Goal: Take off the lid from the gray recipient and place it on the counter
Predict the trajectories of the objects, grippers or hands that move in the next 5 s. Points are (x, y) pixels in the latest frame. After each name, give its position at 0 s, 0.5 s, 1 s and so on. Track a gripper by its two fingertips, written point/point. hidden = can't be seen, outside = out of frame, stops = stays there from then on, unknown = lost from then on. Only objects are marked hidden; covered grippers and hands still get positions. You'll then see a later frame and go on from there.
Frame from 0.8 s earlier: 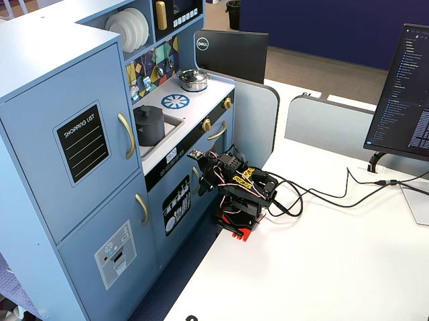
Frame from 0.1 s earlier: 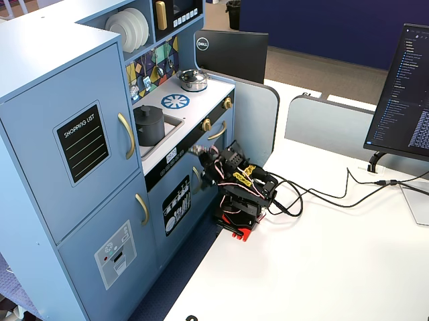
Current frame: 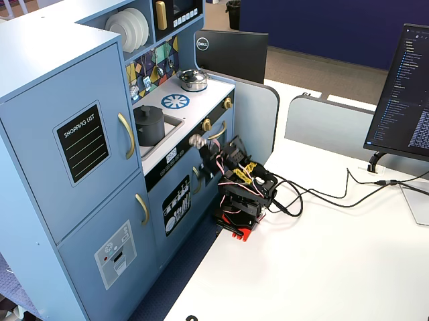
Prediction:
gray pot lid: (147, 114) (147, 114) (147, 114) (149, 116) (147, 114) (147, 114) (147, 114) (153, 112) (167, 104) (182, 97) (188, 101)
black robot gripper: (197, 181)/(199, 179) (180, 125)/(186, 120) (163, 122)/(172, 115) (153, 119)/(164, 112) (145, 118)/(156, 110) (143, 117)/(151, 110) (141, 115)/(147, 109) (146, 111)/(150, 106) (161, 103)/(165, 99) (176, 95)/(180, 92) (182, 98)/(186, 96)

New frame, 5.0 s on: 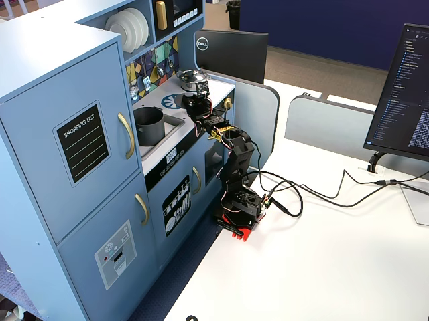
black robot gripper: (182, 98)/(186, 96) (182, 105)/(186, 102) (180, 107)/(185, 104) (176, 105)/(189, 102) (177, 97)/(192, 94) (183, 109)/(194, 106) (187, 153)/(191, 151) (190, 183)/(192, 181) (195, 193)/(196, 190) (197, 195)/(198, 193) (199, 197)/(200, 195)

